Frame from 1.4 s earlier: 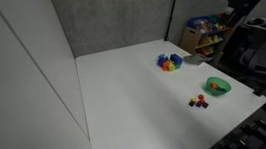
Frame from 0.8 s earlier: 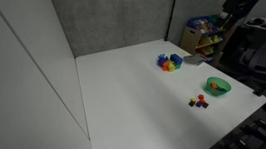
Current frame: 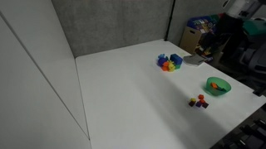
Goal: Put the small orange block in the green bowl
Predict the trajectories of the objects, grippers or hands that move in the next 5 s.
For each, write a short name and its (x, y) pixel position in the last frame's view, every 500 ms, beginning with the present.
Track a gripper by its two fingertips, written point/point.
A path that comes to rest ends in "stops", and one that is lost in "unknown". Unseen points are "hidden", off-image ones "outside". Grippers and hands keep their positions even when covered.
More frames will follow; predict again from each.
small orange block: (201, 97) (201, 97) (201, 97) (201, 97) (201, 97) (201, 97) (201, 97) (200, 96) (203, 92) (213, 82) (221, 84)
gripper: (211, 53)/(200, 55) (215, 67)/(202, 69) (220, 76)/(205, 76) (218, 86)/(204, 84) (218, 88)/(204, 86) (214, 93)/(200, 90) (208, 97)/(195, 95) (204, 98)/(196, 97) (201, 92)/(197, 91) (215, 82)/(210, 81) (230, 78)/(219, 76)

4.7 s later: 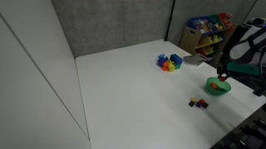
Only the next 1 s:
small orange block: (222, 79) (219, 87) (219, 87)
gripper: (224, 80)/(218, 78) (230, 77)/(215, 75) (230, 75)/(216, 77)

